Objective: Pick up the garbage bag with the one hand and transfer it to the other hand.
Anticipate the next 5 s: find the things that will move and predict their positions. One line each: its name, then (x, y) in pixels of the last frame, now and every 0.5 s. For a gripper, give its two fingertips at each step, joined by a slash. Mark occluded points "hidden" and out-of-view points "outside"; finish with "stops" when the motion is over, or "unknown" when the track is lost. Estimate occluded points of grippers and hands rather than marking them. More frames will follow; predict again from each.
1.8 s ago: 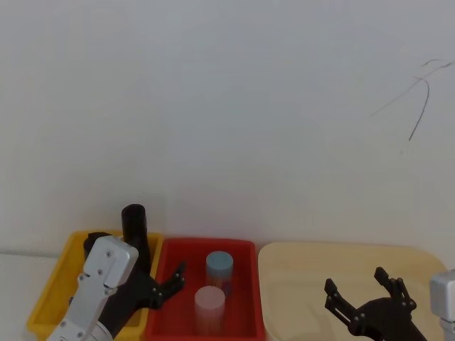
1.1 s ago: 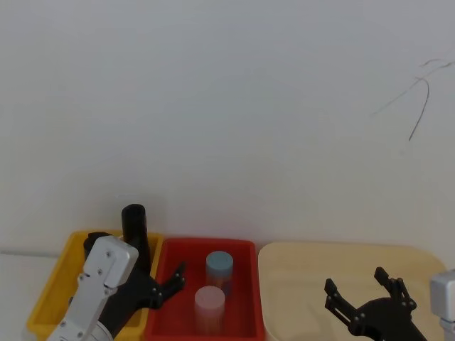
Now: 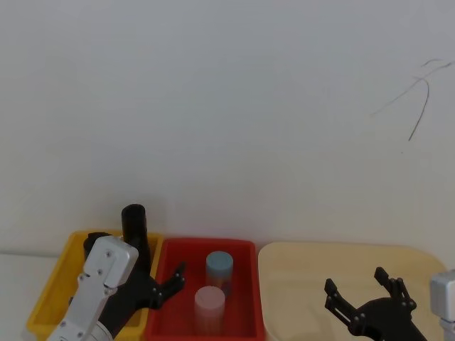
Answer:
robot's left gripper: (139, 240)/(182, 265) (138, 240)/(182, 265) (132, 242)/(174, 270) (97, 253)/(137, 282) (63, 250)/(101, 277) (54, 238)/(92, 264) (68, 234)/(104, 260) (77, 234)/(112, 259) (89, 236)/(124, 260) (102, 241)/(122, 255) (104, 241)/(120, 252)

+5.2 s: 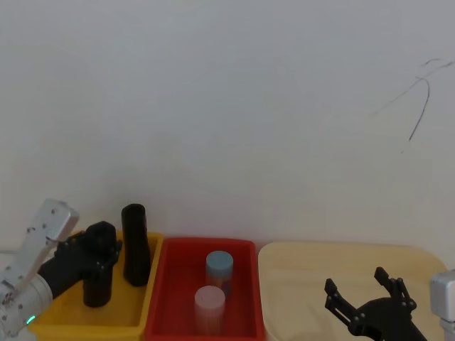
black garbage bag roll: (100, 264) (114, 224) (154, 203) (199, 213) (225, 226) (235, 232) (241, 237) (248, 239) (254, 244) (257, 249) (260, 254)
robot's left gripper: (103, 233)/(119, 243) (114, 191)/(131, 201) (155, 167)/(171, 177) (205, 175)/(221, 187) (230, 189)/(245, 202) (240, 193)/(255, 206) (246, 197)/(261, 211) (254, 197)/(269, 212) (263, 205)/(278, 221) (268, 216)/(284, 232) (270, 218)/(286, 235)
robot's right gripper: (327, 282)/(375, 269) (327, 282)/(375, 269) (326, 281)/(374, 268) (306, 276)/(350, 258) (269, 273)/(311, 246) (246, 273)/(285, 239) (242, 268)/(281, 234) (232, 269)/(270, 235) (221, 269)/(259, 235) (221, 264)/(253, 236) (225, 259)/(247, 240)

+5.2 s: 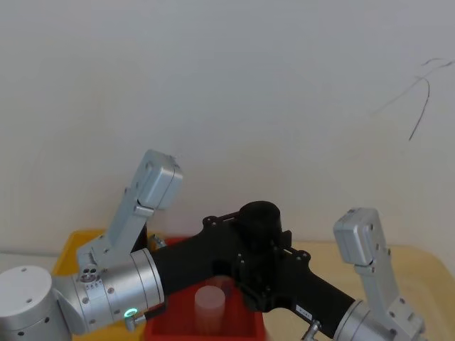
black garbage bag roll: (261, 256) (271, 250) (282, 244) (308, 246) (339, 250) (350, 273) (358, 300) (352, 303) stops
robot's left gripper: (271, 218)/(288, 237) (263, 213)/(295, 247) (242, 198)/(276, 232) (209, 175)/(243, 204) (169, 164)/(207, 188) (139, 176)/(180, 195) (122, 193)/(164, 209) (117, 198)/(159, 214) stops
robot's right gripper: (227, 258)/(248, 240) (235, 250)/(257, 234) (249, 245)/(270, 230) (279, 247)/(301, 234) (311, 251)/(333, 241) (330, 247)/(352, 239) (328, 249)/(366, 236) (326, 250)/(367, 235) (295, 262)/(334, 243) (261, 280)/(294, 254) (246, 287)/(275, 257)

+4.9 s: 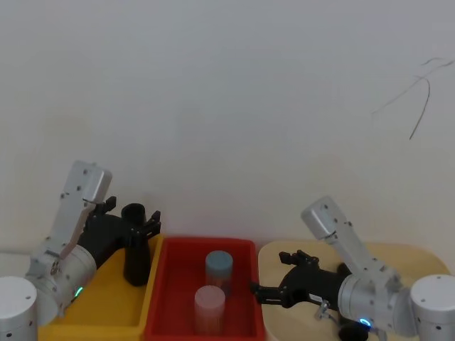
pink-lidded toothpick jar: (210, 310) (210, 310) (210, 310) (210, 310) (210, 310) (210, 310) (210, 310) (209, 311) (208, 311) (219, 288) (230, 265)
robot's right gripper: (249, 286)/(278, 257) (230, 300)/(256, 266) (218, 301)/(242, 267) (207, 305)/(230, 270) (196, 309)/(218, 274) (189, 312)/(211, 277) (186, 313)/(208, 279) (188, 307)/(203, 285) (189, 306)/(203, 285) (195, 289)/(210, 268) (208, 259)/(225, 239)

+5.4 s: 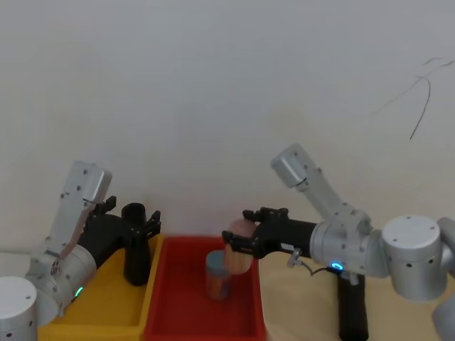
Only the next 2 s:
pink-lidded toothpick jar: (240, 247) (279, 244) (318, 242) (309, 296) (307, 276)
robot's right gripper: (223, 235)/(242, 216) (266, 217)/(286, 199) (303, 227)/(323, 212) (302, 238)/(327, 218) (300, 240)/(331, 216)

